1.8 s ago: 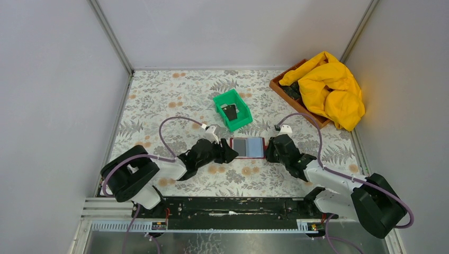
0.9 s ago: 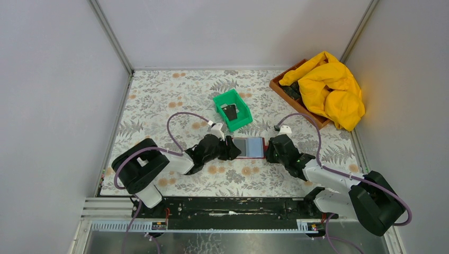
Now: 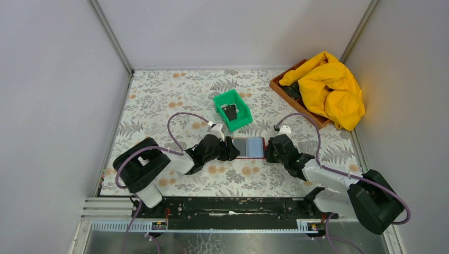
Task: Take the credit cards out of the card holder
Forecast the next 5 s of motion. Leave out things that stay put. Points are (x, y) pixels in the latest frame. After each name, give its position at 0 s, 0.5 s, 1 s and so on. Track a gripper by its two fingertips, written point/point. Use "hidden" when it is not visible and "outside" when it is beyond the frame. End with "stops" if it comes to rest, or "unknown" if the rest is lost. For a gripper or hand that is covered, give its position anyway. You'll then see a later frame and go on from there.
black credit card: (239, 147) (239, 147) (240, 146) (240, 146) (243, 144) (251, 145) (255, 145) stops
robot's left gripper: (233, 151)/(240, 152) (233, 151)/(240, 152) (234, 150)/(241, 151) (237, 150)/(243, 151) (242, 145)/(248, 146) (248, 142)/(254, 143) (253, 141)/(260, 143) (255, 143)/(262, 144) (251, 139)/(257, 141) (253, 144)/(253, 144) (248, 144)/(249, 144)
robot's right gripper: (265, 153)/(266, 153) (262, 149)/(263, 149) (261, 150)/(262, 150) (259, 150)/(260, 150) (260, 151)/(260, 151) (264, 145)/(264, 145) (274, 146)/(274, 146) (276, 148)/(276, 148) (267, 153)/(268, 153) (262, 145)/(262, 145) (261, 145)/(261, 145)

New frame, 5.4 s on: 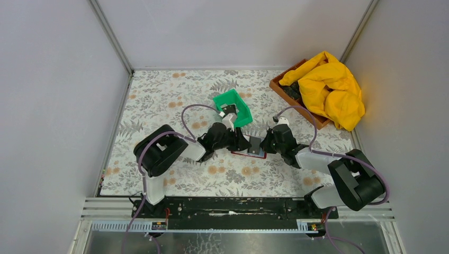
black credit card: (255, 145) (255, 145) (255, 145) (252, 145) (246, 143) (239, 135) (243, 137) stops
robot's left gripper: (245, 143)/(251, 144) (248, 145)/(250, 145) (249, 145)/(249, 145) (246, 145)/(246, 145) (241, 143)/(241, 143) (236, 136)/(236, 136) (237, 138)/(237, 138) (240, 140)/(240, 140) (240, 140)/(240, 140) (241, 141)/(241, 141) (240, 136)/(240, 136)
robot's right gripper: (261, 144)/(261, 144) (261, 144)/(261, 144) (261, 144)/(261, 144) (260, 144)/(260, 144) (260, 143)/(260, 143) (261, 145)/(261, 145) (250, 141)/(257, 139) (248, 144)/(251, 142) (250, 143)/(250, 143) (249, 145)/(249, 145) (253, 140)/(260, 137)

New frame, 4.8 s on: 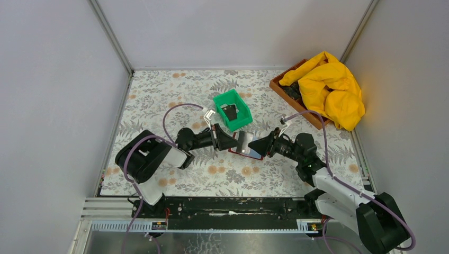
black credit card: (245, 142) (241, 133) (236, 123) (232, 112) (232, 112) (233, 111) (234, 110) (232, 110) (229, 110) stops
robot's left gripper: (241, 141)/(241, 141) (238, 108)/(238, 108) (229, 102)/(229, 102) (231, 97)/(231, 97) (229, 105)/(229, 105) (228, 104)/(228, 103) (236, 110)/(237, 109) (232, 135)/(233, 135) (218, 135)/(230, 137) (214, 137)/(227, 138) (214, 132)/(227, 133)
robot's right gripper: (249, 144)/(252, 142) (258, 141)/(266, 139) (259, 141)/(268, 140) (259, 142)/(268, 141) (259, 142)/(268, 141) (259, 143)/(267, 141) (264, 144)/(264, 144) (260, 134)/(264, 134) (250, 110)/(250, 110) (248, 121)/(249, 121) (259, 124)/(268, 125)

